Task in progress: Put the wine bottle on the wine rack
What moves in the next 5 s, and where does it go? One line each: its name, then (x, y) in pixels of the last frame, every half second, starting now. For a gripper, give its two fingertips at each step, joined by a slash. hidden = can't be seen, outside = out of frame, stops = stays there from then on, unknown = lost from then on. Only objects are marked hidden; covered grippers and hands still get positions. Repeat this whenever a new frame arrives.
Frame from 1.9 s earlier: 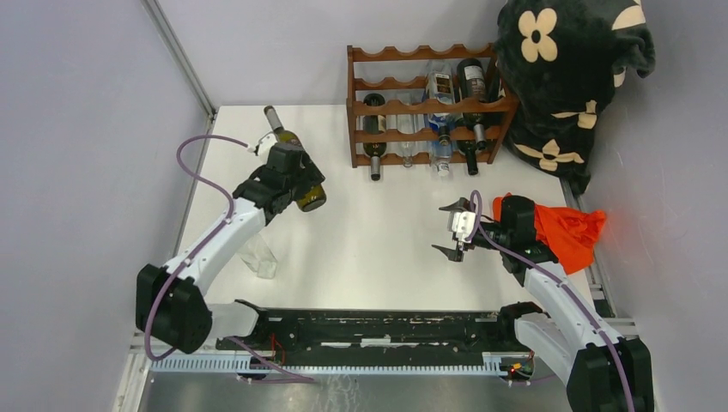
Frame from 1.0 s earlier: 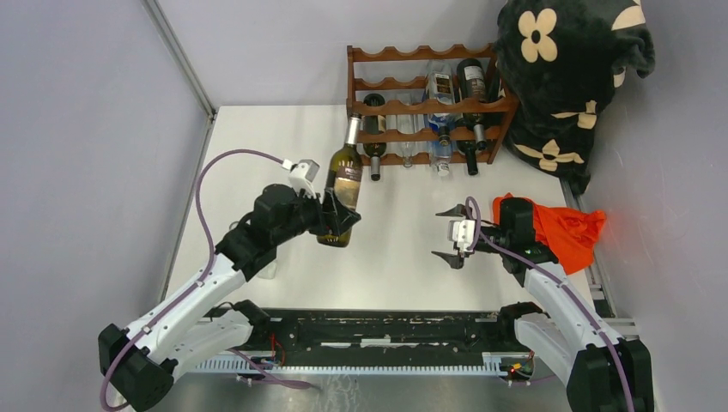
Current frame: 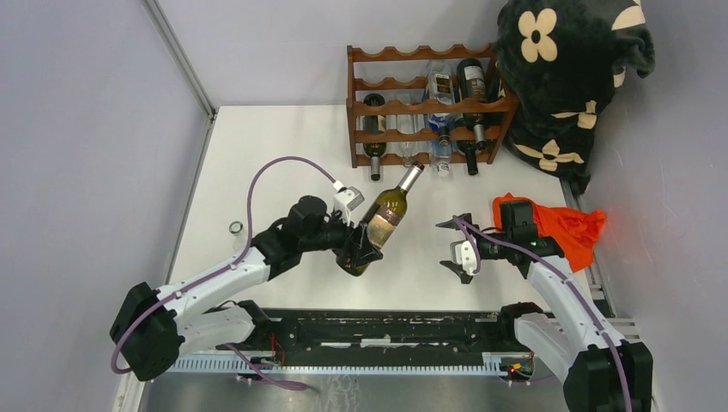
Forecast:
green wine bottle with brown label: (378, 225) (384, 237) (391, 247) (397, 252) (397, 252) (403, 252) (413, 251) (414, 243) (415, 207) (419, 179) (422, 158)
robot's left gripper: (366, 241)/(382, 255) (368, 248)/(383, 264) (372, 258)/(386, 276) (379, 257)/(390, 278) (381, 258)/(392, 280) (379, 251)/(393, 276) (372, 227)/(390, 255) (361, 200)/(385, 227) (342, 184)/(371, 207) (338, 174)/(370, 194) (337, 172)/(370, 192)
robot's right gripper: (440, 261)/(436, 226) (445, 261)/(438, 225) (443, 239)/(434, 203) (443, 240)/(430, 213) (438, 244)/(429, 228) (438, 242)/(432, 232) (449, 250)/(446, 239) (451, 251)/(450, 240) (445, 234)/(448, 225) (437, 215)/(444, 210) (436, 197)/(444, 194)

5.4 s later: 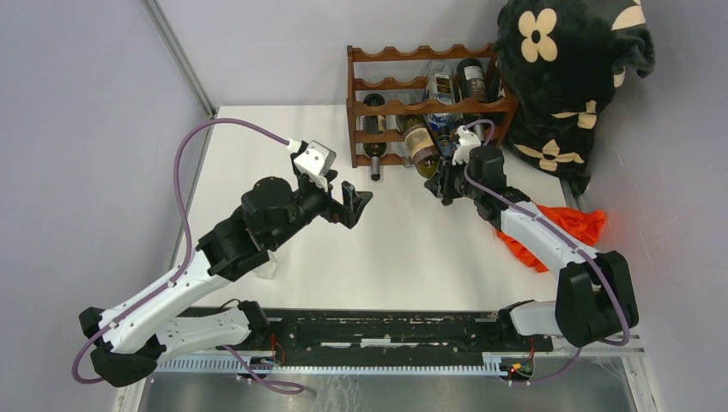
green wine bottle with brown label: (420, 143) (417, 127) (413, 110) (411, 96) stops
robot's right gripper: (427, 183)/(436, 181) (417, 157)/(426, 157) (411, 144)/(420, 145) (406, 133)/(415, 135) stops

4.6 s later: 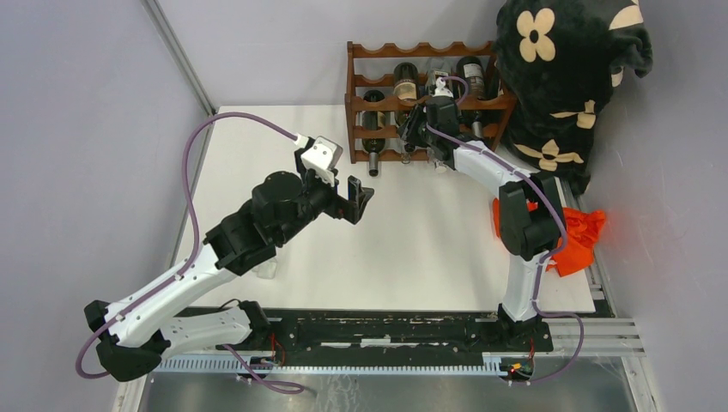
robot's right gripper: (402, 130)/(410, 132) (404, 129)/(412, 131) (403, 129)/(412, 131) (403, 128)/(412, 130) (403, 125)/(411, 128) (399, 123)/(408, 126) (397, 120)/(409, 124) (401, 114)/(412, 118) (407, 113)/(419, 116) (401, 132)/(414, 133) (403, 136)/(413, 137)

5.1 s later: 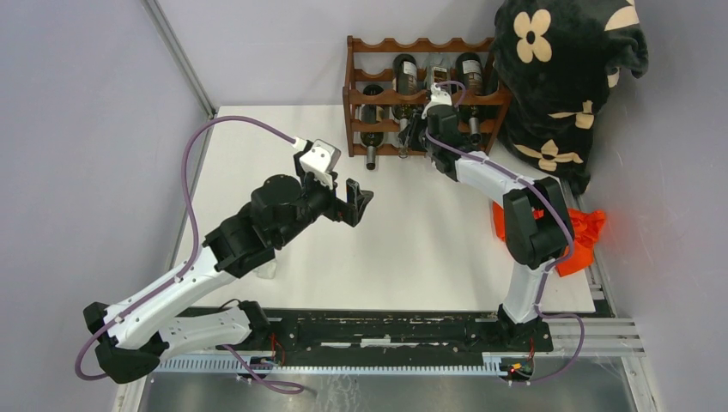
green wine bottle with brown label: (405, 91) (405, 90) (405, 90) (405, 91) (404, 93) (402, 96) (400, 100) (398, 107) stops
wooden wine rack: (424, 97) (424, 97) (424, 97) (424, 97) (424, 97) (423, 101) (421, 107) stops
robot's left gripper: (338, 174)/(371, 192) (338, 174)/(371, 192) (331, 174)/(364, 192) (330, 177)/(362, 196) (331, 179)/(363, 197) (329, 179)/(362, 197) (328, 180)/(360, 198) (329, 177)/(361, 196) (316, 184)/(345, 203) (293, 197)/(325, 208) (272, 211)/(310, 215)
robot's right gripper: (404, 134)/(411, 135) (399, 131)/(414, 132) (399, 146)/(416, 137) (379, 112)/(394, 87) (377, 108)/(390, 84) (386, 107)/(392, 94) (391, 117)/(394, 107) (392, 137)/(398, 109) (415, 186)/(423, 144) (427, 249)/(433, 213) (431, 252)/(439, 218)

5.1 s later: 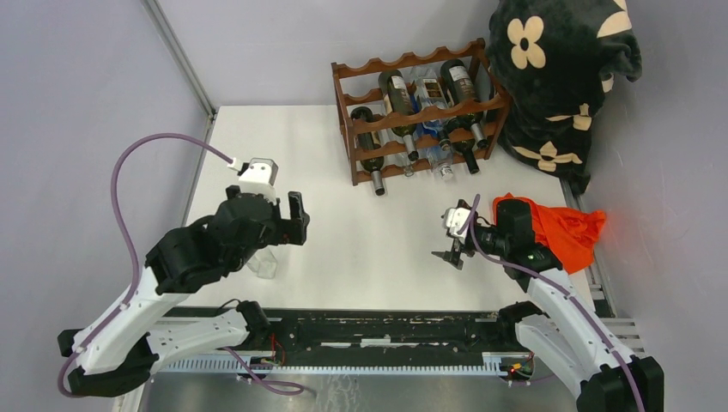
clear glass bottle: (255, 253) (255, 253) (255, 253) (255, 253) (255, 253) (255, 253) (273, 252) (305, 250) (341, 249) (380, 251) (401, 248)
robot's left gripper: (269, 212)/(308, 216) (252, 213)/(292, 215) (246, 209)/(286, 209) (230, 209)/(269, 203) (219, 223)/(256, 212) (230, 234)/(248, 227) (239, 231)/(252, 227) (275, 222)/(287, 220) (317, 225)/(327, 226) (354, 225)/(364, 226) (378, 225)/(388, 225)
robot's right gripper: (432, 252)/(441, 218) (433, 251)/(442, 217) (434, 252)/(442, 219) (434, 253)/(442, 219) (434, 253)/(442, 219) (434, 253)/(442, 219) (434, 253)/(442, 219) (433, 255)/(440, 221) (428, 266)/(430, 230) (426, 270)/(427, 234) (418, 271)/(419, 236)

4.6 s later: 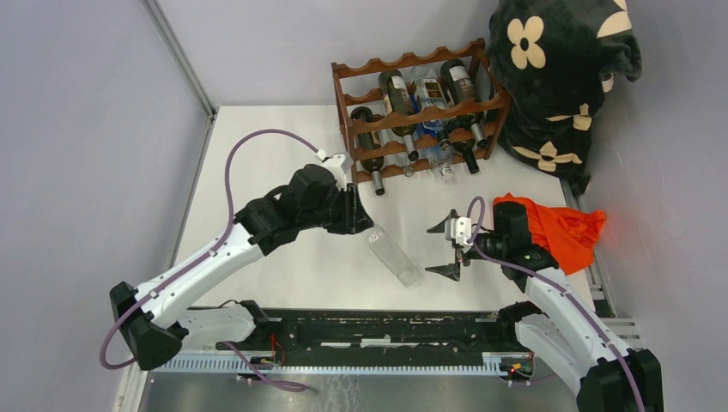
clear glass bottle: (390, 252) (406, 246) (421, 241) (431, 238) (435, 237) (434, 232) (436, 228) (437, 225) (438, 223) (439, 220) (418, 225)
robot's left gripper: (362, 223)/(372, 224) (383, 221)/(394, 221) (400, 216)/(411, 214) (389, 207)/(420, 198) (377, 222)/(402, 234) (391, 235)/(410, 255) (394, 230)/(410, 250) (412, 248)/(424, 264) (444, 241)/(449, 255) (434, 243)/(443, 257) (385, 244)/(396, 263)
robot's right gripper: (425, 268)/(426, 233) (414, 269)/(417, 234) (408, 247)/(417, 221) (411, 243)/(419, 222) (418, 242)/(423, 222) (418, 231)/(420, 216) (422, 222)/(422, 211) (427, 218)/(426, 207) (432, 206)/(427, 194) (426, 206)/(427, 180) (443, 239)/(449, 206)

